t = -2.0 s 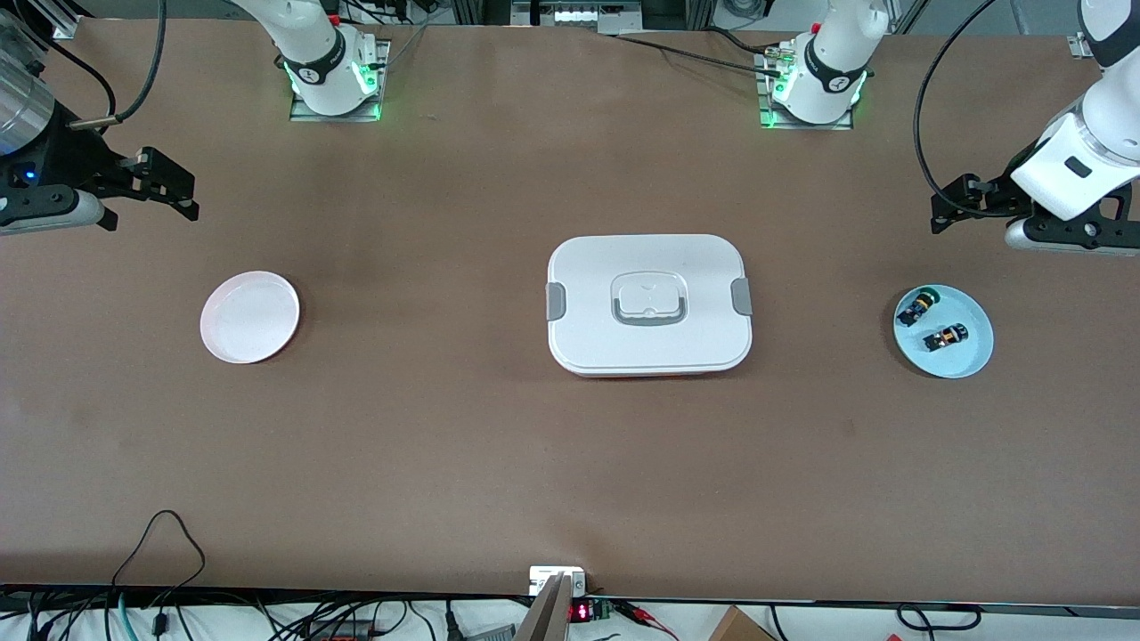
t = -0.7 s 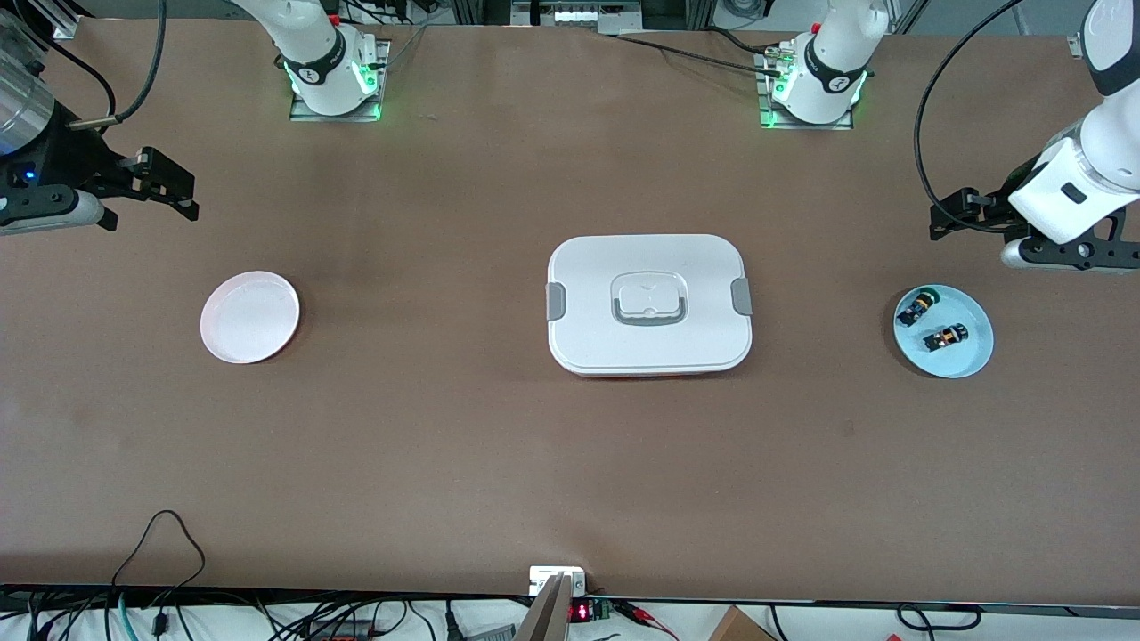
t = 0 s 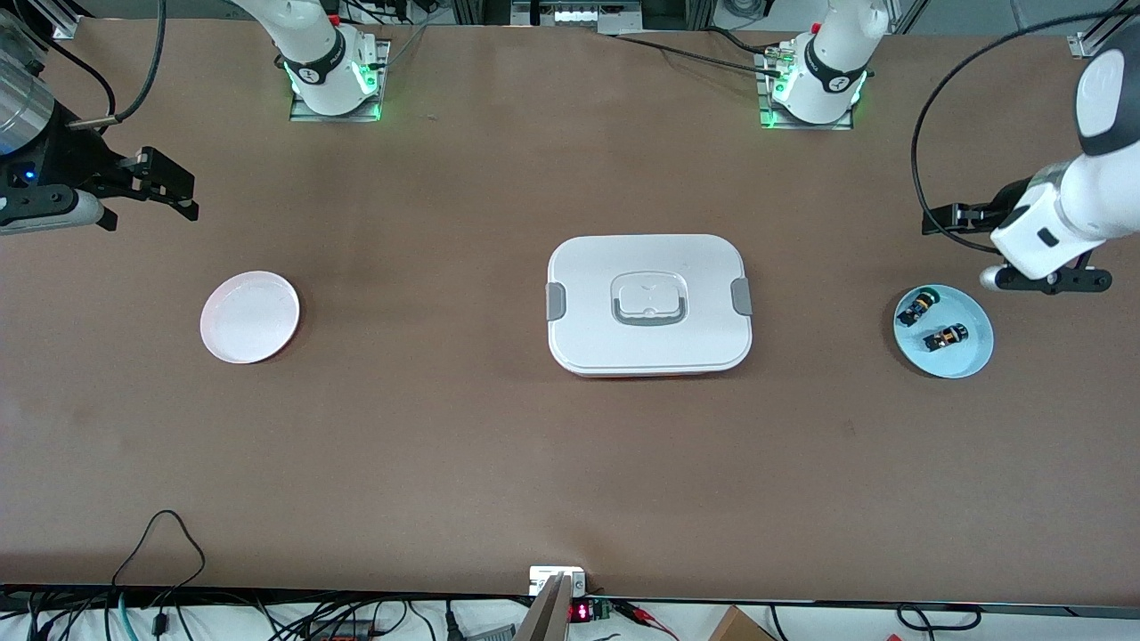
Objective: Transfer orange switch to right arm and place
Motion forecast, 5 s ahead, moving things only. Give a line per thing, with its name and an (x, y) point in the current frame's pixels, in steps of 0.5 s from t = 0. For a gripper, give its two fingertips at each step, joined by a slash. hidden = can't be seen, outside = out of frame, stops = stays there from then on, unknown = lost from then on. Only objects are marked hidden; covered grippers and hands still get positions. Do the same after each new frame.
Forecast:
orange and black switch: (946, 337) (946, 337) (946, 337) (945, 336) (941, 336) (938, 335) (928, 327) (917, 317) (836, 286) (738, 255) (665, 249)
robot's left gripper: (926, 228)/(989, 229) (956, 290)/(1008, 281) (954, 323)/(1000, 313) (936, 336)/(980, 327) (923, 338)/(965, 328) (917, 343)/(952, 335) (922, 340)/(955, 337) (924, 317)/(959, 317) (820, 279)/(844, 288) (720, 228)/(731, 257) (649, 223)/(651, 270)
robot's right gripper: (114, 223)/(189, 215) (114, 223)/(189, 215) (113, 223)/(189, 215) (113, 223)/(189, 215) (114, 223)/(189, 214) (114, 223)/(189, 214) (114, 223)/(189, 214) (114, 223)/(189, 214) (114, 223)/(189, 215) (128, 230)/(201, 222) (185, 224)/(249, 210)

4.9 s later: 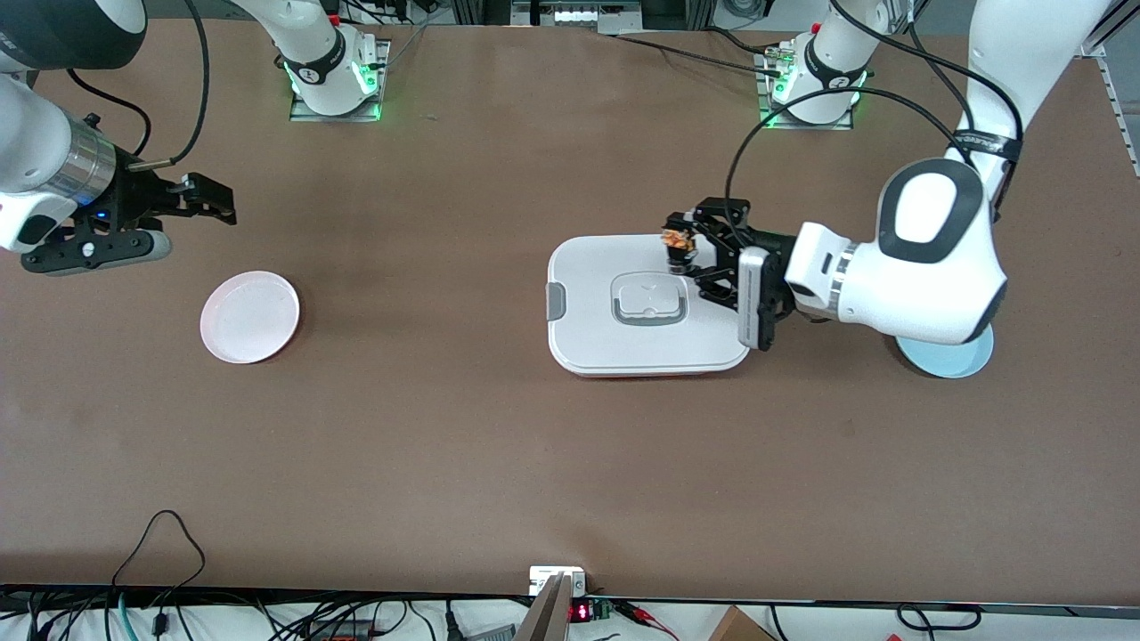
orange and black switch: (679, 247) (623, 252) (577, 237) (578, 238) (579, 240) (582, 242) stops
robot's left gripper: (669, 220)/(672, 263) (609, 233)/(608, 280) (568, 218)/(568, 268) (569, 220)/(569, 269) (570, 221)/(570, 270) (572, 223)/(572, 272) stops
robot's right gripper: (160, 229)/(228, 218) (299, 222)/(341, 202) (440, 285)/(453, 281) (540, 295)/(535, 294) (564, 287)/(551, 283) (579, 248)/(563, 244) (598, 238)/(581, 234) (597, 248)/(580, 245) (596, 253)/(578, 251) (598, 252)/(581, 250) (603, 250)/(590, 248)

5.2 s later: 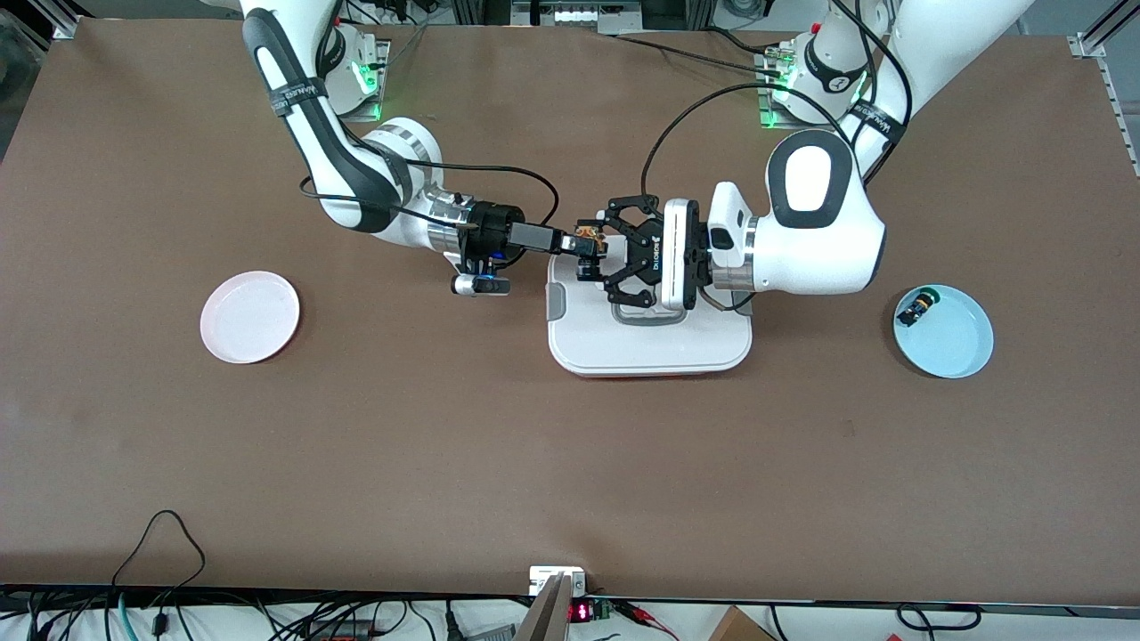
orange and black switch: (590, 246) (590, 246) (590, 246) (588, 247) (582, 249) (505, 283) (399, 278) (317, 248) (267, 273) (247, 310) (251, 324)
robot's left gripper: (579, 226)/(579, 274) (579, 226)/(579, 274) (579, 226)/(579, 275) (581, 215)/(580, 279) (584, 214)/(582, 278) (590, 197)/(584, 262) (614, 186)/(605, 252) (646, 173)/(640, 235) (673, 197)/(697, 249) (758, 227)/(807, 266) (864, 248)/(934, 272)
robot's right gripper: (607, 249)/(596, 247) (608, 252)/(599, 249) (608, 252)/(601, 250) (606, 254)/(600, 252) (603, 255)/(597, 253) (527, 288)/(521, 285) (420, 284)/(416, 278) (332, 257)/(337, 249) (257, 282)/(273, 275) (236, 327)/(256, 321) (236, 347)/(254, 342)

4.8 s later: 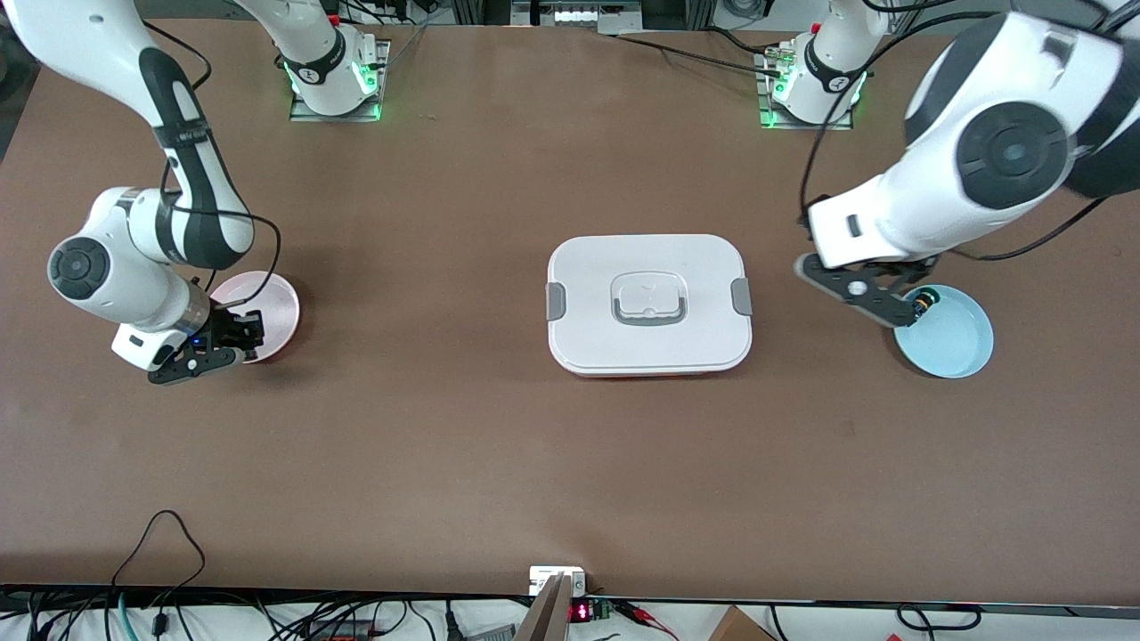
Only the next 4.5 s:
robot's left gripper: (819, 235)/(881, 267) (902, 262)/(973, 272) (921, 237)/(992, 236) (930, 248)/(1001, 245) (940, 262)/(1011, 258) stops
robot's right gripper: (236, 345)/(254, 341) (242, 334)/(260, 331) (240, 325)/(266, 320) (191, 335)/(242, 324) (148, 306)/(209, 288) (104, 245)/(173, 227) (93, 233)/(164, 216) stops

